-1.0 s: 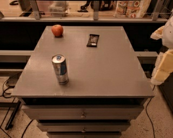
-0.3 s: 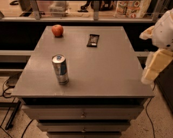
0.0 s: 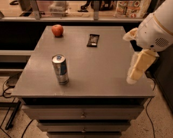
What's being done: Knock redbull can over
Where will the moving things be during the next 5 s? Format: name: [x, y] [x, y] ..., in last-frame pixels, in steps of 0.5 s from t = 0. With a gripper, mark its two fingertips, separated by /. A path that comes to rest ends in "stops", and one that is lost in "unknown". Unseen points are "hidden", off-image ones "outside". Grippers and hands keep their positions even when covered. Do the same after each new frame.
silver and blue Red Bull can: [61, 69] [61, 69] [61, 69] [61, 69] [61, 69] [61, 69] [60, 67] [61, 63] [65, 57] [72, 55] [78, 58]
robot gripper: [130, 82]/[124, 38] [107, 83]/[100, 42] [106, 84]/[100, 43] [90, 83]/[86, 44] [74, 82]/[71, 45] [61, 82]/[60, 48] [58, 75]/[58, 53] [57, 67]/[59, 54] [61, 61]/[62, 49] [68, 60]/[69, 48] [74, 63]/[75, 52]

